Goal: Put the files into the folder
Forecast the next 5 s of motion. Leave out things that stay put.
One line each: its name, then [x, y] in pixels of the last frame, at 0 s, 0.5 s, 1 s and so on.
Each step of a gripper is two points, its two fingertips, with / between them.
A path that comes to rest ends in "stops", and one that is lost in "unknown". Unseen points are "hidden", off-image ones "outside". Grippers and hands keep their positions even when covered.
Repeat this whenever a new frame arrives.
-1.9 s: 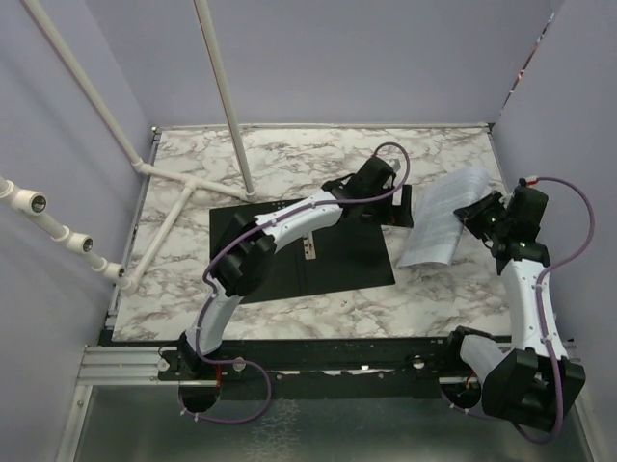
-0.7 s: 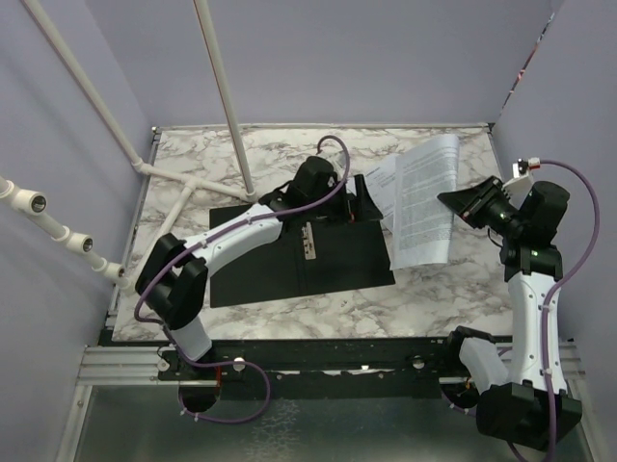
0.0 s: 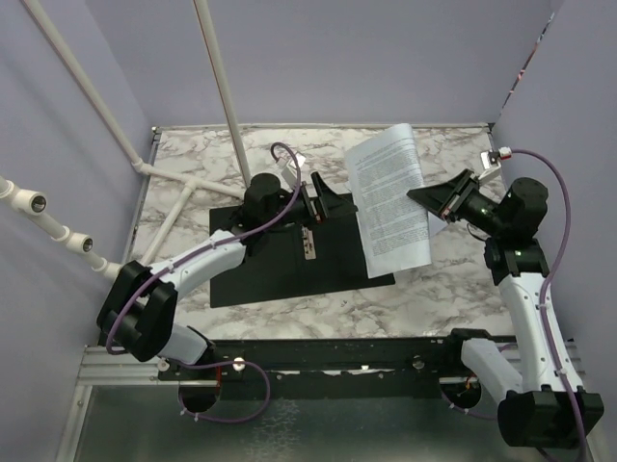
white sheet with dense text: [390, 202] [364, 201] [352, 199] [339, 213] [330, 218] [332, 220] [345, 225] [357, 224] [361, 224] [361, 226] [360, 221]
robot's left gripper: [342, 215]/[357, 207] [341, 214]/[347, 207] [337, 211]/[336, 210] [332, 217]/[332, 217] [318, 223]/[318, 223] [315, 225]/[315, 225] [320, 238]/[320, 238] [326, 234]/[326, 234] stops
robot's right gripper: [409, 192]/[410, 194] [386, 189]/[387, 191] [381, 187]/[381, 188] [380, 202]/[384, 203] [381, 215]/[375, 216] [377, 215]/[359, 217] [400, 226]/[370, 220] [392, 238]/[381, 227] [379, 233]/[378, 228] [380, 238]/[381, 234] [379, 234]/[379, 234]

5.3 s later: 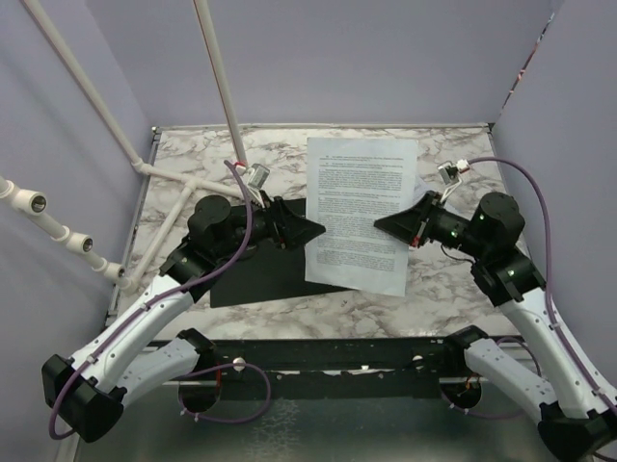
white sheet with dense text: [360, 215] [367, 215] [354, 220] [342, 225] [338, 230] [340, 237] [342, 237] [343, 237] stops
robot's left gripper: [310, 219]/[324, 226] [273, 216]/[302, 211] [265, 231]/[296, 225] [262, 243]/[291, 233] [260, 248]/[289, 238] stops
robot's right gripper: [376, 221]/[376, 221] [369, 216]/[369, 216] [356, 217]/[356, 217] [344, 219]/[344, 219] [341, 227]/[341, 227] [347, 233]/[347, 233] [351, 230]/[351, 230] [358, 234]/[359, 234] [356, 236]/[357, 236] [351, 234]/[360, 236] [357, 231]/[375, 233]

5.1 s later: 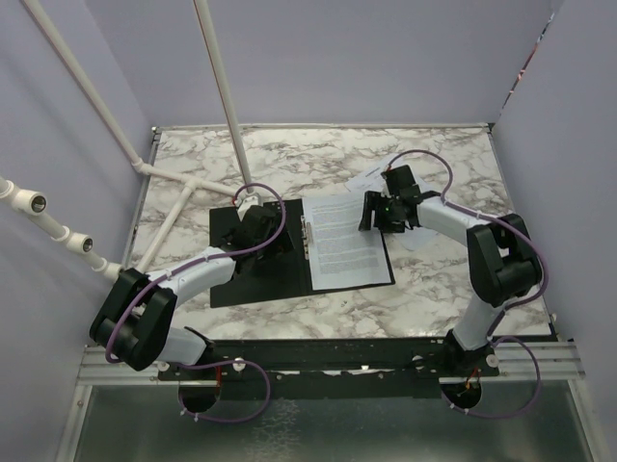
white form sheet with title: [403, 200] [403, 200] [403, 200] [404, 201] [412, 214] [422, 235] [422, 235] [427, 234] [435, 233] stops
robot's left gripper: [263, 249]/[291, 240] [264, 249]/[292, 240] [265, 248]/[293, 239] [265, 248]/[293, 239] [265, 248]/[294, 239] [282, 244]/[311, 237] [332, 237]/[361, 236] [372, 246]/[400, 247] [387, 248]/[414, 249] [402, 243]/[428, 243] [401, 240]/[426, 240]
robot's right gripper: [360, 228]/[381, 230] [378, 192]/[406, 195] [399, 183]/[425, 189] [404, 195]/[430, 201] [420, 208]/[445, 218] [426, 230]/[449, 245] [421, 215]/[444, 231] [409, 228]/[431, 243] [432, 223]/[449, 242] [437, 222]/[455, 243] [460, 200]/[482, 220]

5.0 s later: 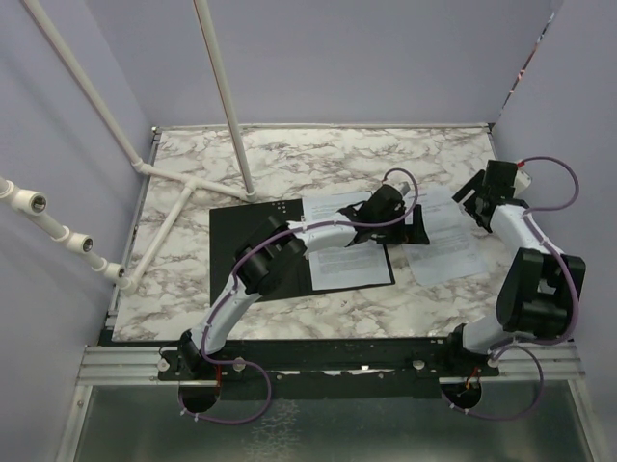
white form sheet with title: [439, 234] [430, 233] [429, 232] [429, 232] [429, 232] [424, 231] [419, 231] [430, 216] [423, 206] [396, 206] [365, 209]
robot's left gripper: [400, 240]/[426, 240] [393, 232]/[417, 231] [391, 230]/[417, 229] [390, 229]/[416, 229] [391, 226]/[416, 225] [394, 226]/[419, 225] [394, 226]/[419, 225] [399, 213]/[426, 214] [387, 203]/[416, 204] [332, 210]/[355, 204] [337, 207]/[350, 204]
robot's right gripper: [460, 200]/[482, 220] [453, 210]/[473, 228] [447, 208]/[466, 227] [445, 206]/[464, 225] [443, 205]/[460, 223] [431, 206]/[442, 220] [431, 219]/[435, 225] [446, 200]/[449, 203] [443, 188]/[445, 191] [406, 190]/[407, 192] [375, 193]/[376, 195]

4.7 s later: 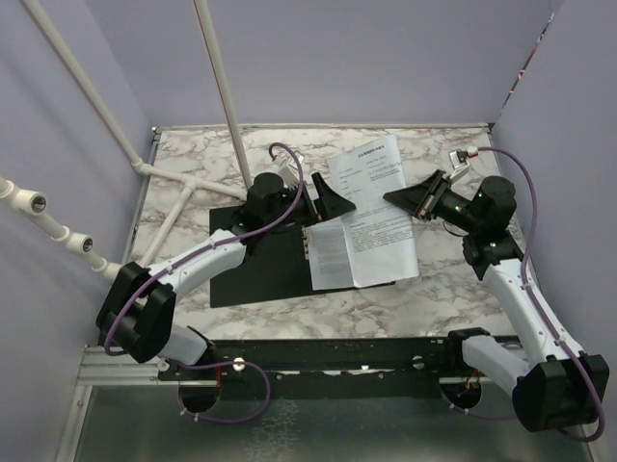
white form sheet with title: [374, 213] [359, 207] [351, 210] [348, 213] [334, 217] [334, 215] [344, 218] [350, 216] [354, 221] stops
robot's left gripper: [335, 211]/[354, 205] [337, 217]/[348, 213] [339, 220]/[341, 219] [340, 222]/[340, 222] [331, 220]/[331, 220] [328, 220]/[328, 220] [328, 231]/[328, 231] stops
robot's right gripper: [386, 194]/[387, 196] [371, 191]/[372, 192] [365, 192]/[365, 193] [362, 197]/[365, 200] [365, 208]/[366, 209] [372, 215]/[360, 215] [386, 227]/[366, 221] [383, 238]/[374, 226] [379, 236]/[377, 227] [375, 238]/[376, 232] [373, 235]/[373, 233]

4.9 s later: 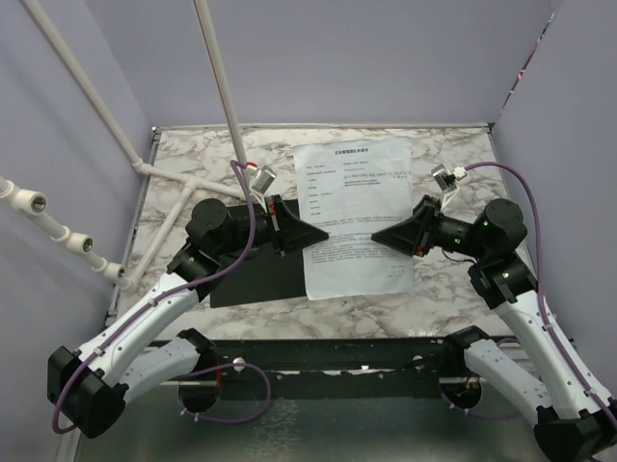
white form sheet with title: [355, 219] [356, 218] [359, 215] [361, 216] [352, 228] [344, 235] [344, 238] stops
robot's left gripper: [328, 233]/[328, 233] [326, 230]/[330, 235] [296, 215]/[321, 215] [275, 227]/[305, 221] [264, 243]/[293, 235] stops
robot's right gripper: [373, 235]/[373, 233] [373, 232]/[373, 232] [373, 213]/[373, 213] [366, 220]/[366, 220] [356, 232]/[356, 232] [348, 236]/[348, 236] [347, 234]/[347, 234] [347, 243]/[352, 245] [349, 233]/[363, 237] [354, 235]/[370, 240] [367, 232]/[387, 235]

